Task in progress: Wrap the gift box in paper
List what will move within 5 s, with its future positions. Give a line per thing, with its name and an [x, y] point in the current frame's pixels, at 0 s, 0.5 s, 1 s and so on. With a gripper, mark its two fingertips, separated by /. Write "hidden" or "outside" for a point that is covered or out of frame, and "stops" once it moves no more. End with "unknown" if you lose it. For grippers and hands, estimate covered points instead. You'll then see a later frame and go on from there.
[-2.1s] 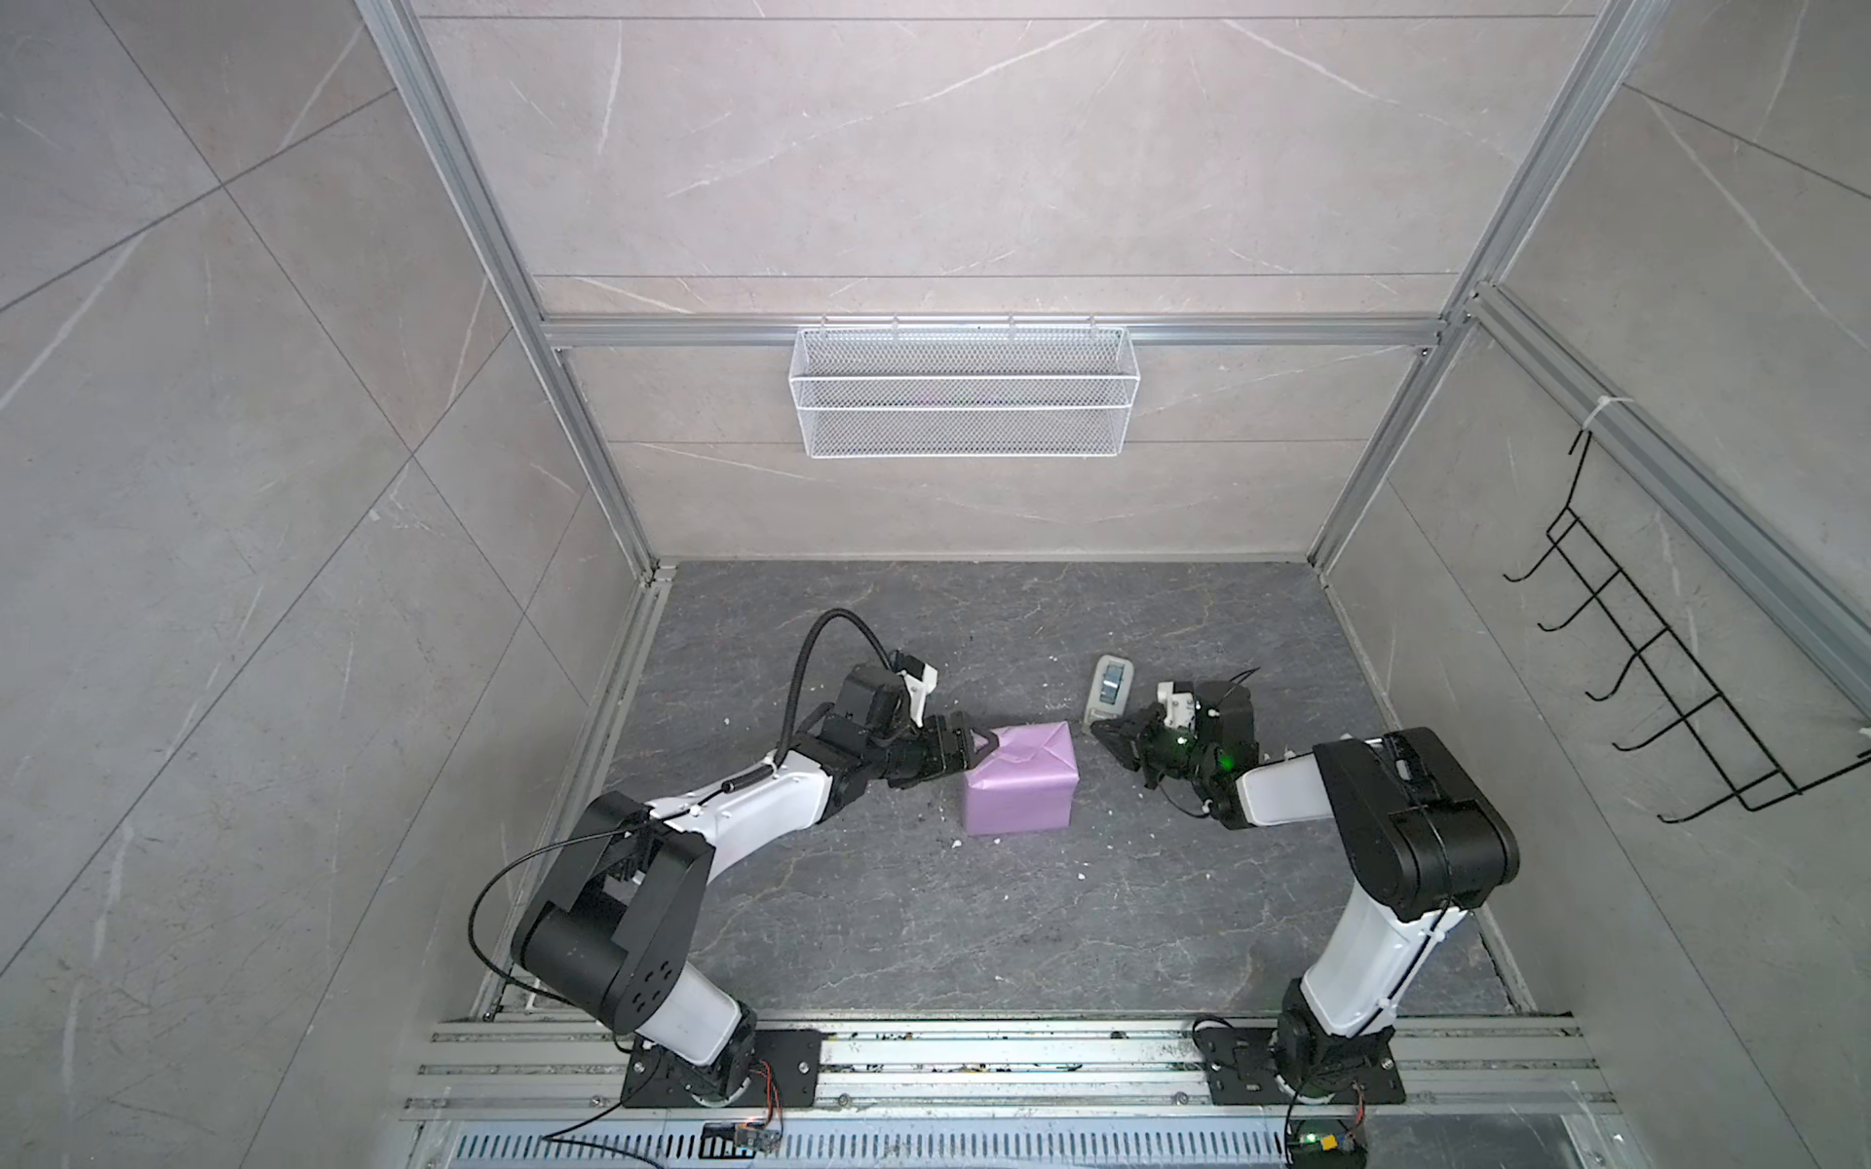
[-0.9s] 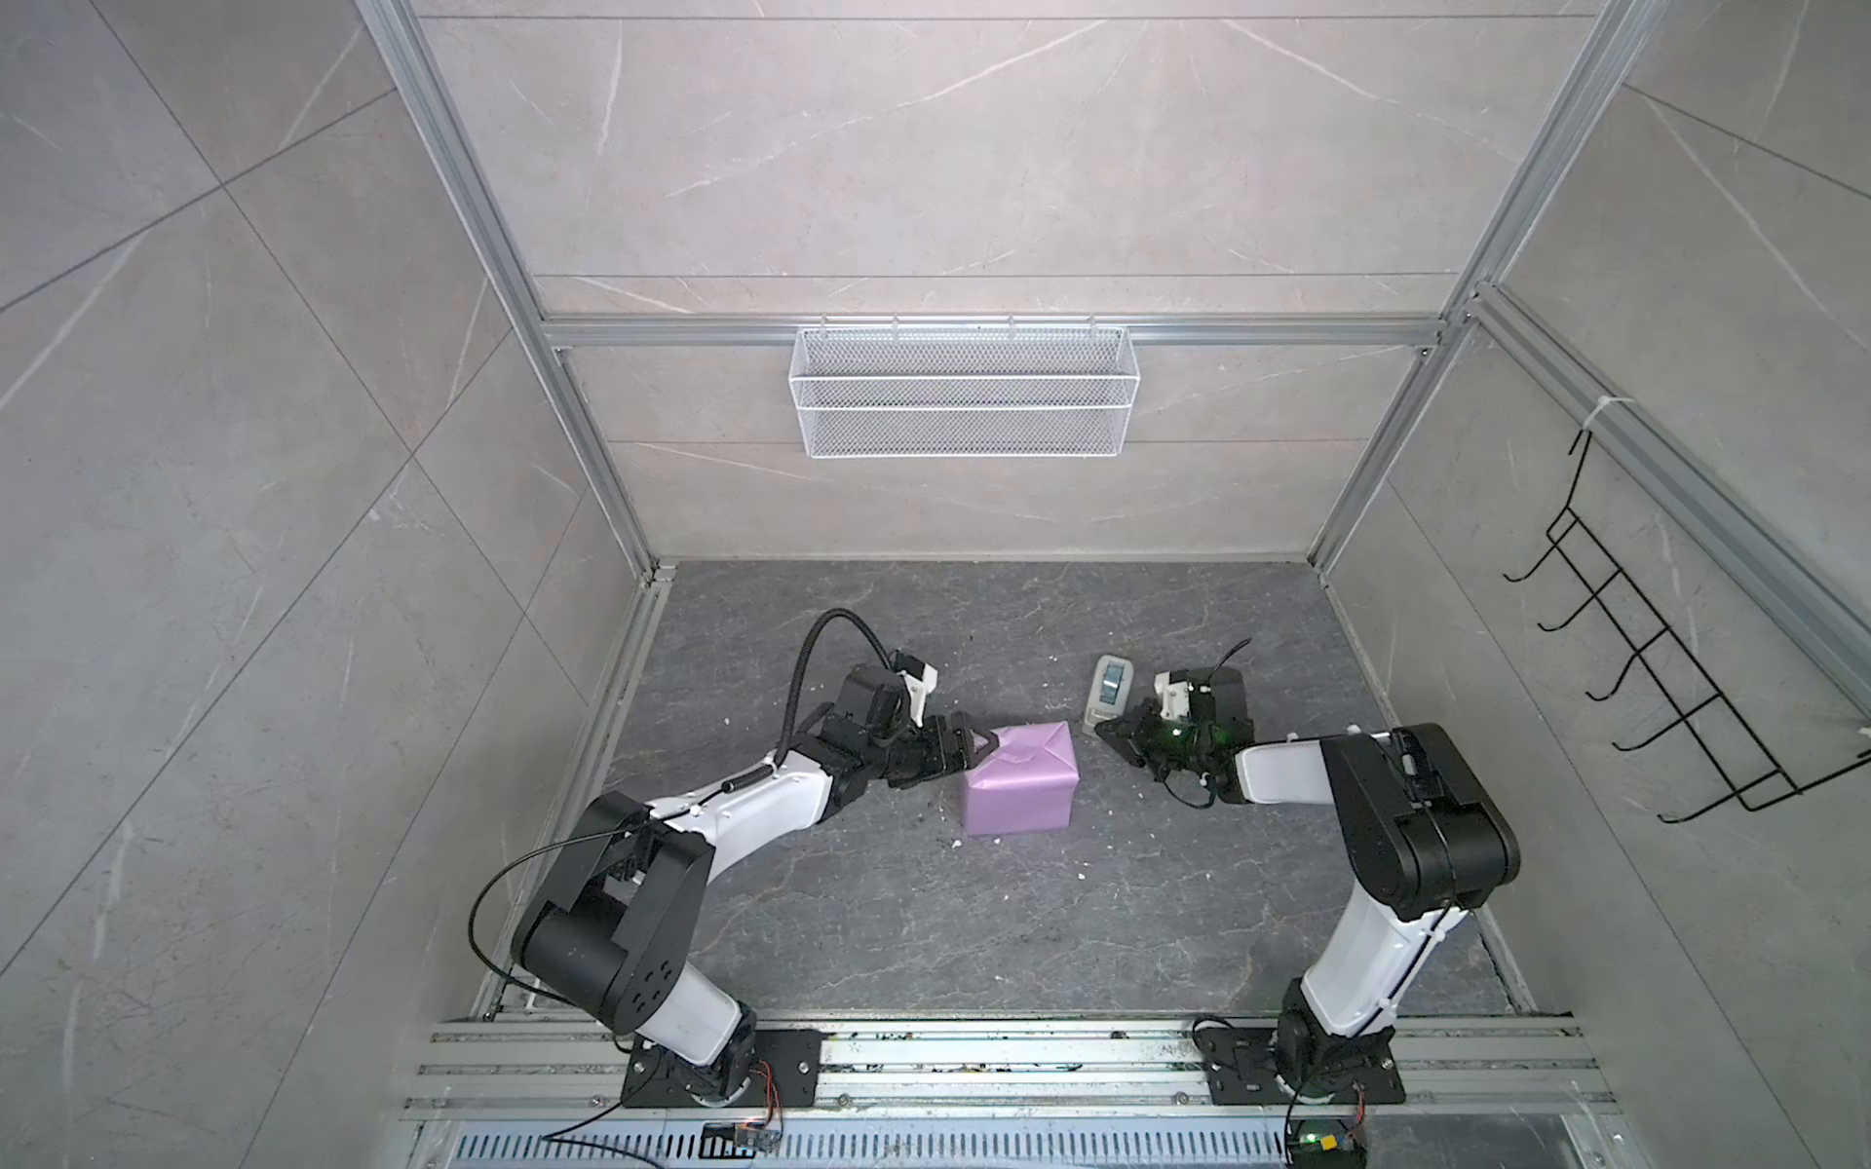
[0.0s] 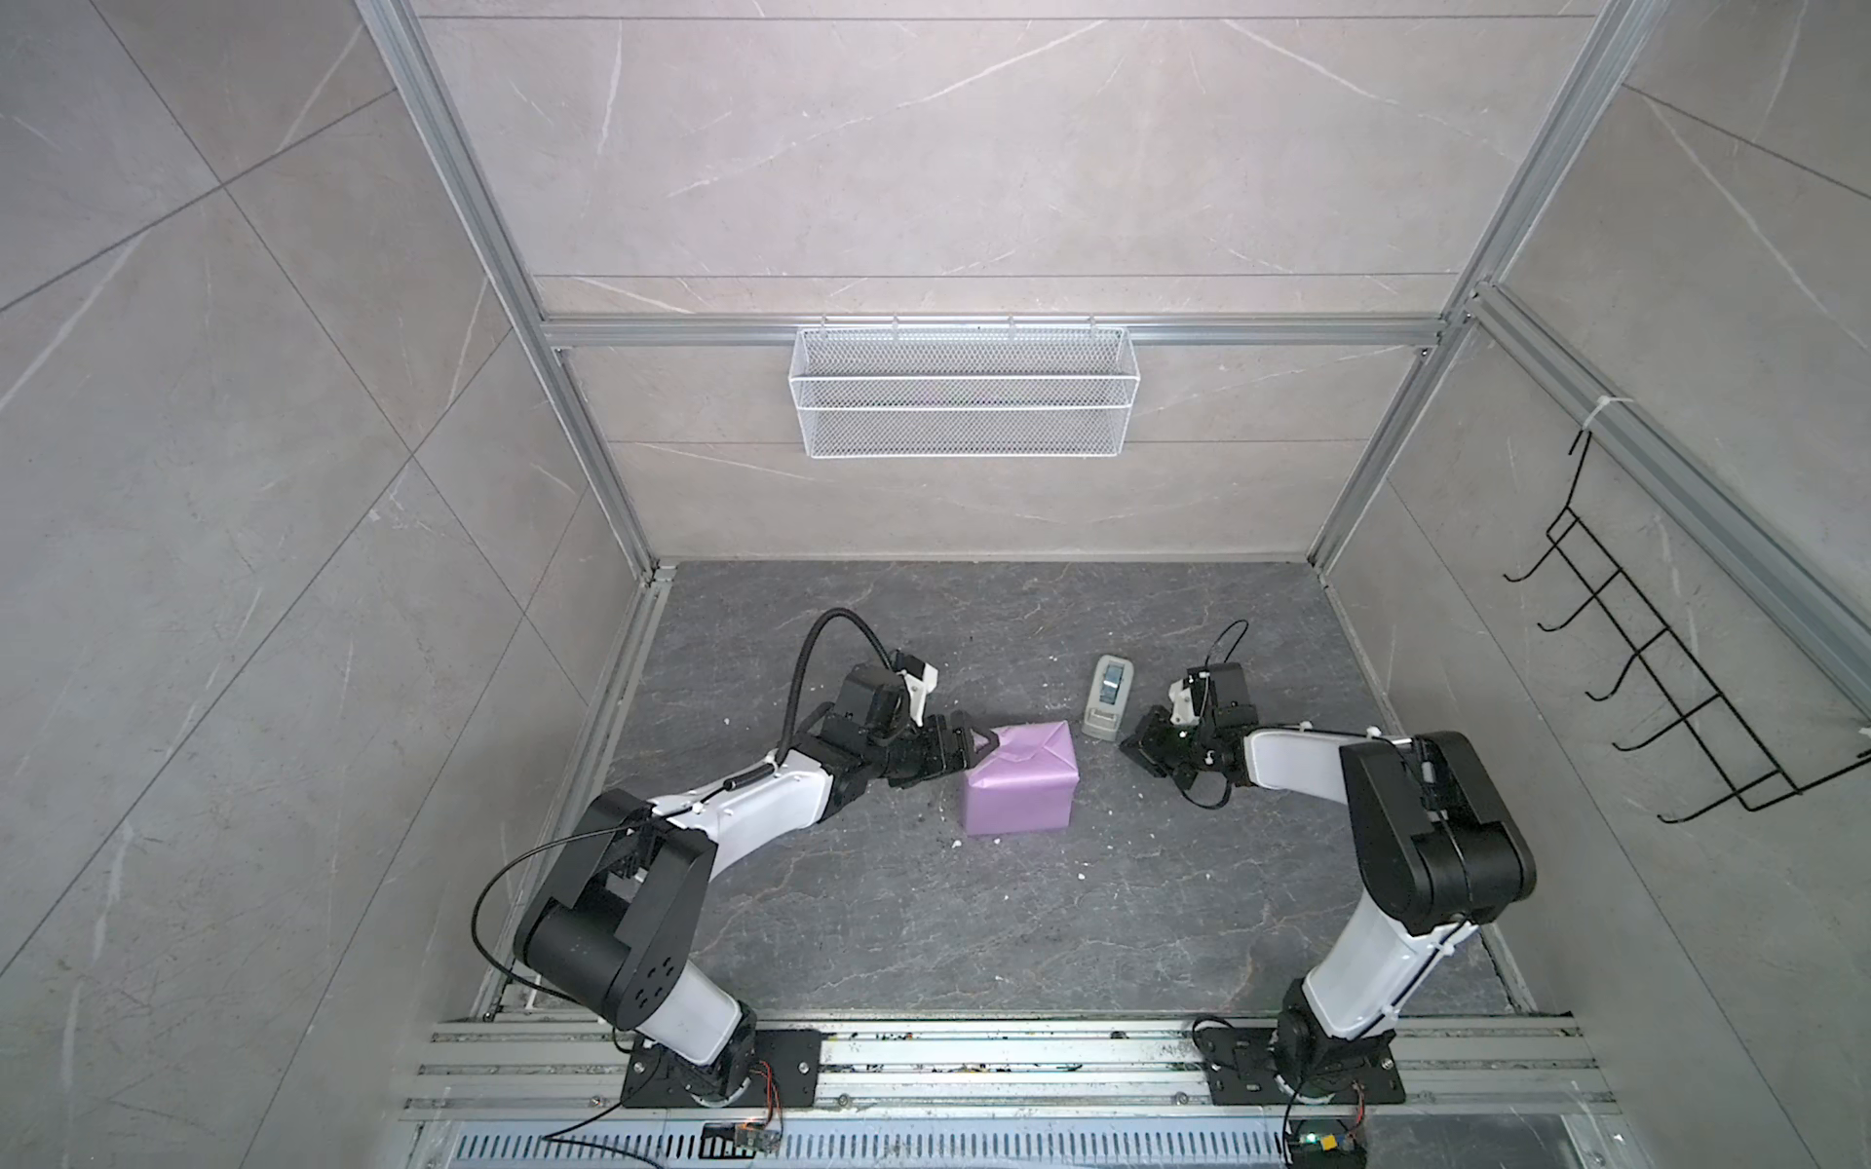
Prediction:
right gripper: [1120, 742]/[1123, 748] [1090, 701]/[1093, 707] [1047, 723]/[1050, 729] [1009, 743]/[1011, 749] [1010, 746]/[1012, 752] [1013, 748]/[1014, 753] [1017, 748]/[1017, 757] [1012, 748]/[1015, 757] stops

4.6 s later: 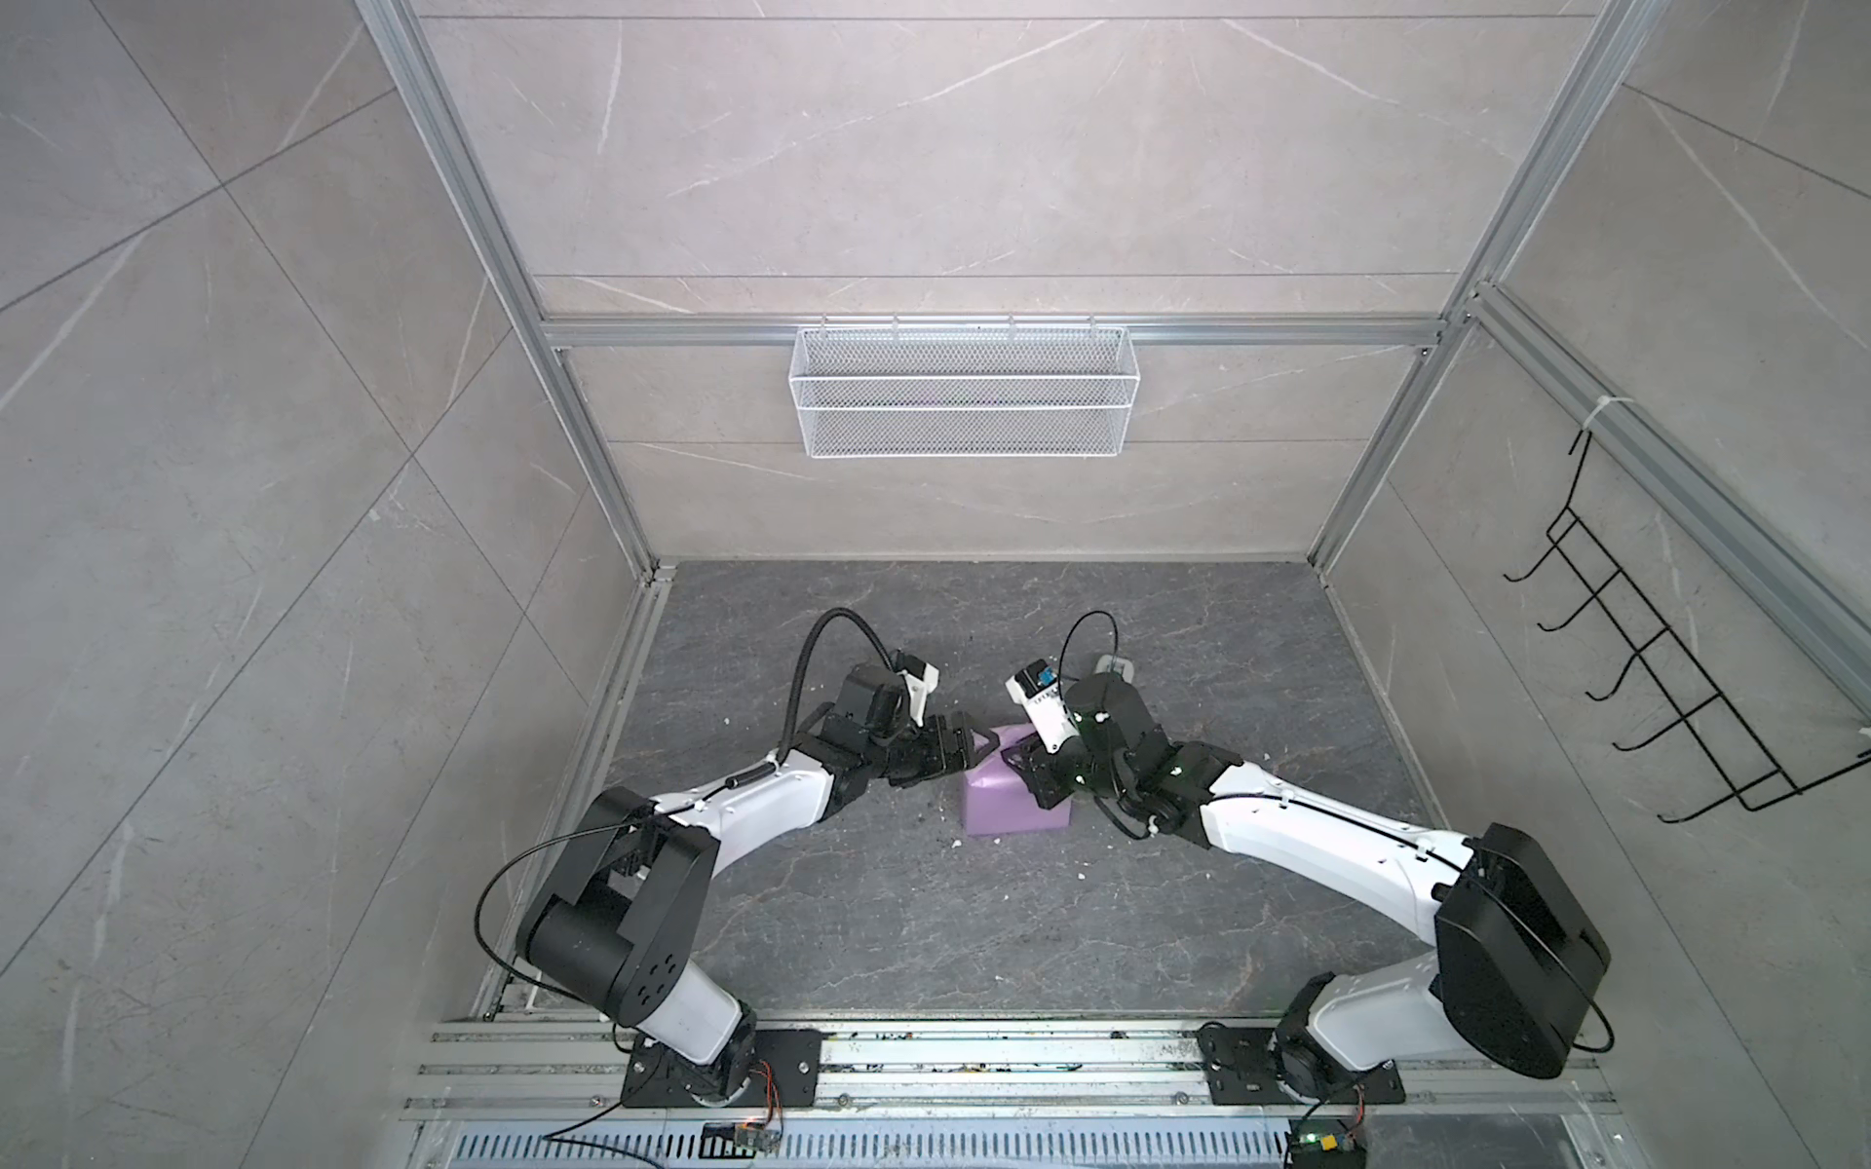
right gripper: [1000, 748]/[1003, 757] [1000, 745]/[1003, 754] [1011, 725]/[1014, 734] [1014, 736]/[1017, 745] [1014, 742]/[1017, 751] [1015, 752]/[1018, 761] [1017, 763]/[1020, 772] [1017, 774]/[1020, 783] [1012, 734]/[1015, 742] [1017, 731]/[1017, 739] [1049, 726]/[1049, 735]

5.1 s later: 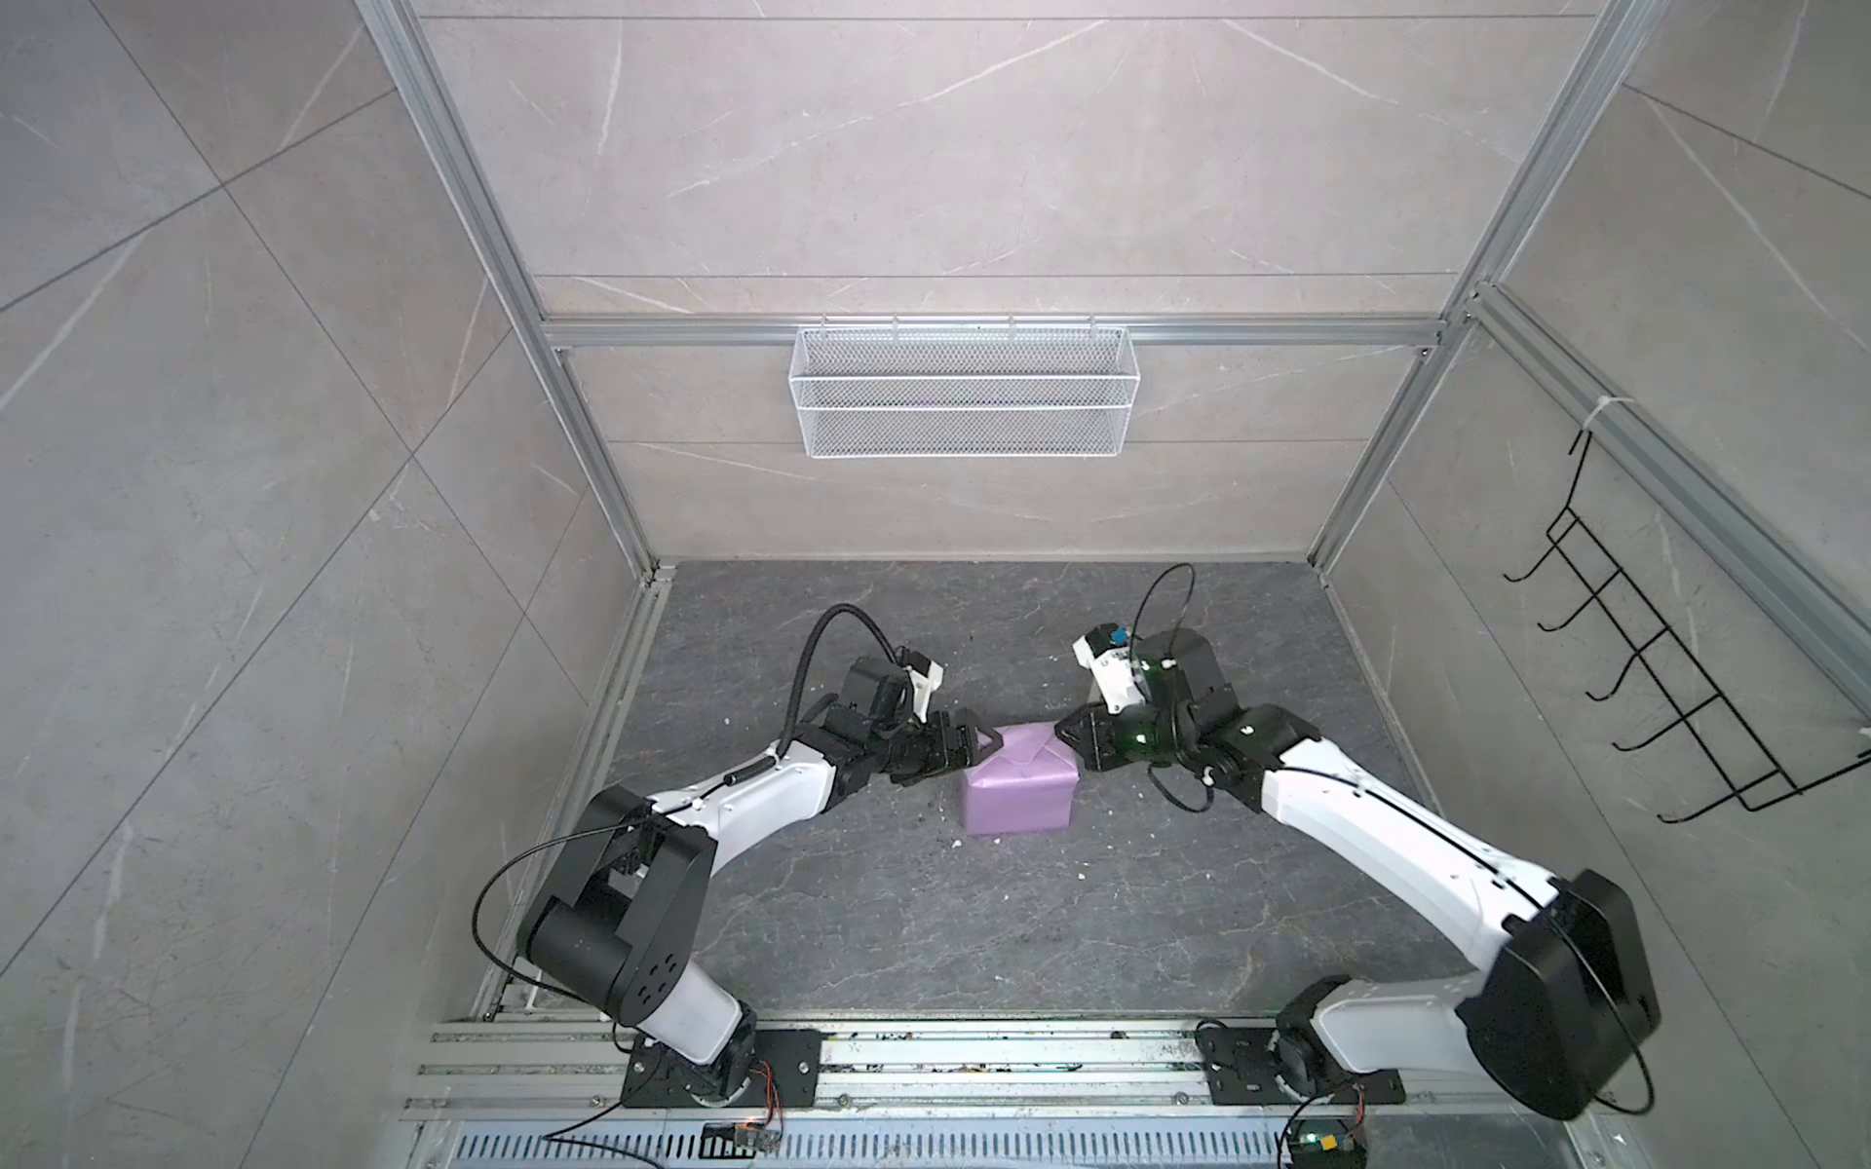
purple wrapped gift box: [1020, 777] [1020, 776] [1017, 767] [1012, 750] [1000, 709] [999, 710] [997, 736] [997, 751] stops
left gripper: [1003, 739]/[1003, 745] [973, 719]/[969, 757] [993, 738]/[981, 780] [1000, 741]/[985, 783] [967, 683]/[962, 717] [966, 679]/[966, 696] [971, 720]/[971, 736] [926, 724]/[926, 753] [841, 720]/[843, 765] [792, 744]/[794, 784] [783, 754]/[786, 789]
right gripper: [1055, 725]/[1055, 734] [1056, 789]/[1079, 827] [1039, 766]/[1059, 804] [1027, 736]/[1043, 774] [1028, 688]/[1036, 722] [1011, 690]/[1017, 710] [1018, 731]/[1025, 750] [1085, 732]/[1090, 765] [1163, 718]/[1161, 764] [1176, 737]/[1174, 778] [1177, 732]/[1172, 770]

